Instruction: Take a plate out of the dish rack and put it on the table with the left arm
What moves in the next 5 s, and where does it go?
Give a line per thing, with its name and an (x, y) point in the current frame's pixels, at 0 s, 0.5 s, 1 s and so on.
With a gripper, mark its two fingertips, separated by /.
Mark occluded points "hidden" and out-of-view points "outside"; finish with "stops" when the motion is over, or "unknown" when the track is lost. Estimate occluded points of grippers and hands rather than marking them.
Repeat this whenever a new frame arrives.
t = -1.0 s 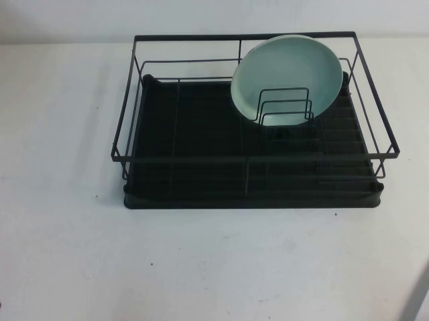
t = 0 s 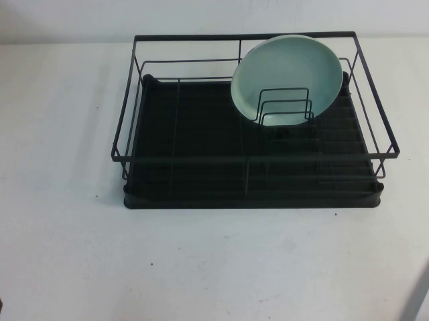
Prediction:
light green plate: (287, 80) (287, 80) (287, 80) (287, 80) (287, 80) (287, 80) (287, 80) (287, 79) (295, 67) (297, 65) (272, 102)
robot's left gripper: outside outside (27, 274)/(27, 274) (52, 141)/(52, 141) (146, 58)/(161, 81) (237, 22)/(253, 49) (258, 29)/(275, 51) (259, 43)/(277, 61) (273, 37)/(276, 40) outside (217, 39)/(217, 40)

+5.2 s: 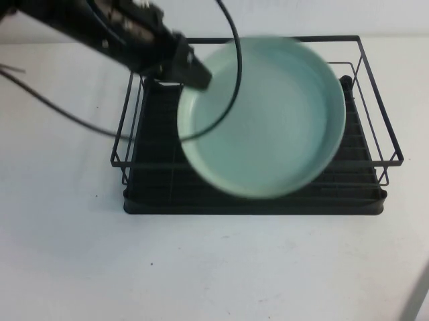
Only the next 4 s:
light green plate: (261, 117) (264, 271) (253, 260) (255, 269) stops
robot's left gripper: (208, 81)/(208, 81) (211, 235)/(212, 235) (209, 228)/(212, 229) (187, 207)/(198, 217) (117, 184)/(117, 184) (89, 267)/(90, 268) (79, 243)/(80, 243) (32, 270)/(32, 270) (10, 300)/(10, 300)

